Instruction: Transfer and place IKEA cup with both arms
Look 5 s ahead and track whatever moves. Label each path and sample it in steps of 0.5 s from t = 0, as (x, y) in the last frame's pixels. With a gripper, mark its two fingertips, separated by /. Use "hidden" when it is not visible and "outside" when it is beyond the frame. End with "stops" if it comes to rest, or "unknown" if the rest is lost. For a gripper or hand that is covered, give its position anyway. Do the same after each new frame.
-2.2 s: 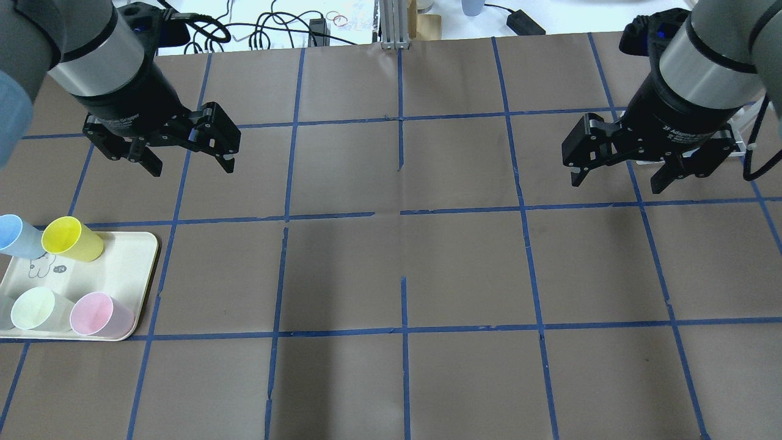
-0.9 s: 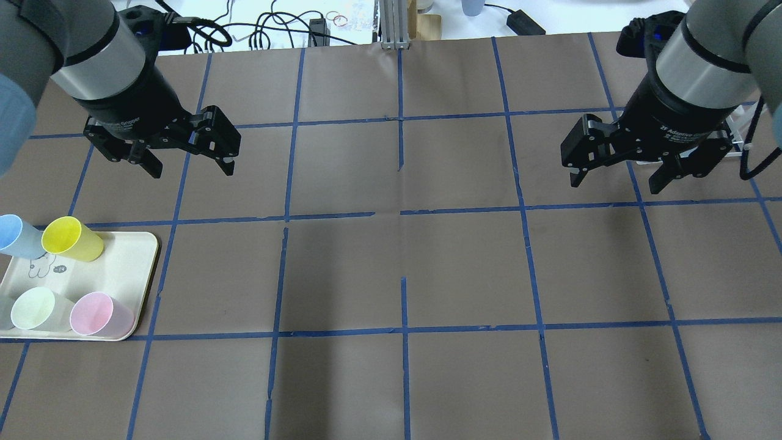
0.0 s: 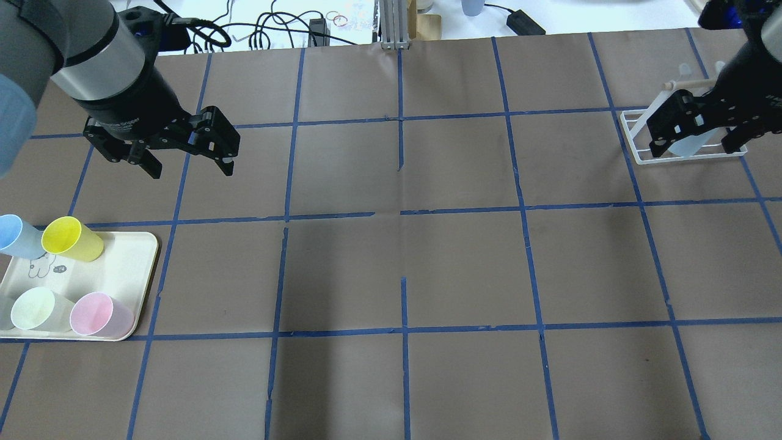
robot's right gripper: (657, 150)/(725, 147) (699, 132)/(758, 118) (714, 130)/(766, 112) (704, 129)/(751, 111) (696, 128)/(741, 111) (689, 124)/(732, 108) (684, 125)/(726, 109) (684, 125)/(722, 110) (689, 122)/(719, 111) (698, 114)/(729, 102) (724, 102)/(760, 88)

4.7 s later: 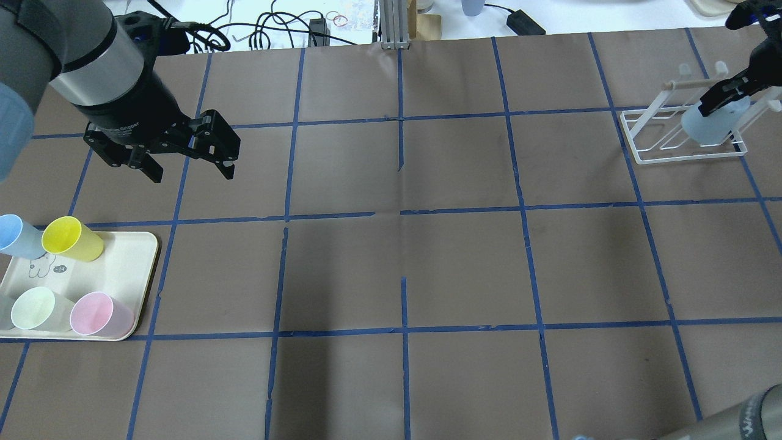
light blue plastic cup: (714, 120) (678, 120) (641, 121) (553, 116) (441, 109) (366, 98) (362, 92) (358, 91) (349, 96) (341, 100) (340, 98)
robot's left gripper: (164, 178)/(229, 175) (166, 178)/(230, 174) (176, 178)/(238, 168) (204, 190)/(249, 165) (225, 197)/(240, 155) (260, 184)/(255, 134) (303, 162)/(292, 106) (316, 162)/(306, 107) (326, 152)/(316, 95) (337, 151)/(328, 97) (338, 140)/(332, 100)
robot's right gripper: (709, 109)/(742, 95) (737, 96)/(775, 80) (660, 104)/(698, 93) (520, 124)/(561, 123) (412, 105)/(448, 125) (370, 64)/(391, 108) (371, 61)/(378, 110) (368, 62)/(374, 111) (358, 69)/(365, 117) (350, 67)/(357, 117) (350, 68)/(357, 117)

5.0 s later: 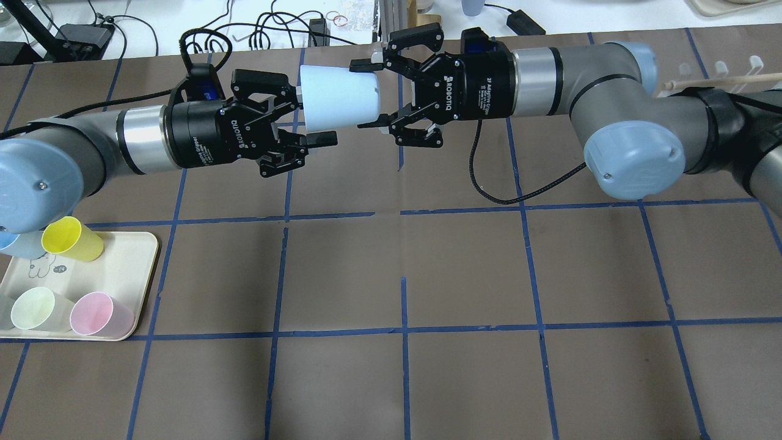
light blue plastic cup: (340, 98) (341, 98) (342, 95) (340, 92) (314, 121) (263, 162) (186, 207) (147, 222) (133, 229) (120, 236) (122, 238)
robot's left gripper: (338, 140)/(332, 100) (338, 129)/(335, 109) (336, 119)/(336, 117) (333, 119)/(333, 116) (306, 147)/(306, 145) (229, 196)/(230, 194) (164, 218)/(166, 218) (124, 225)/(126, 225) (108, 231)/(110, 231) (111, 239)/(112, 239) (111, 239)/(113, 239)
robot's right gripper: (350, 68)/(357, 117) (351, 69)/(358, 118) (352, 67)/(359, 120) (368, 48)/(374, 114) (443, 14)/(443, 86) (486, 75)/(511, 132) (552, 127)/(599, 170) (584, 169)/(649, 193) (566, 184)/(634, 195) (566, 194)/(635, 201) (567, 195)/(636, 202)

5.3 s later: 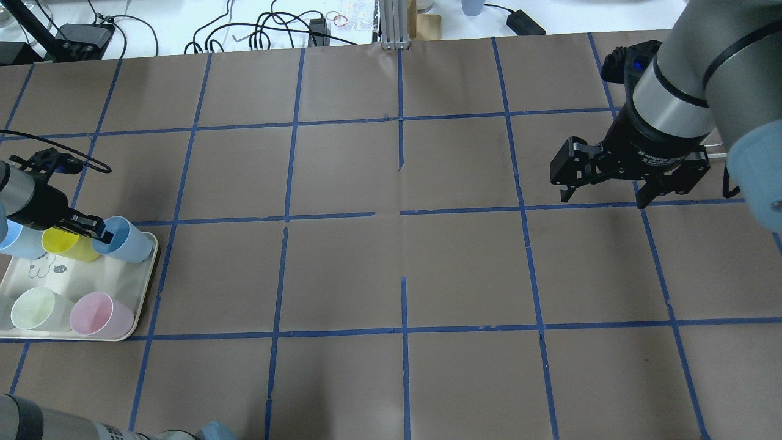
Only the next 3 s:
robot's left gripper: (113, 240)/(114, 240) (114, 241)/(115, 242) (104, 239)/(122, 242) (85, 229)/(115, 231) (97, 179)/(140, 180) (175, 136)/(232, 132) (181, 136)/(246, 134)

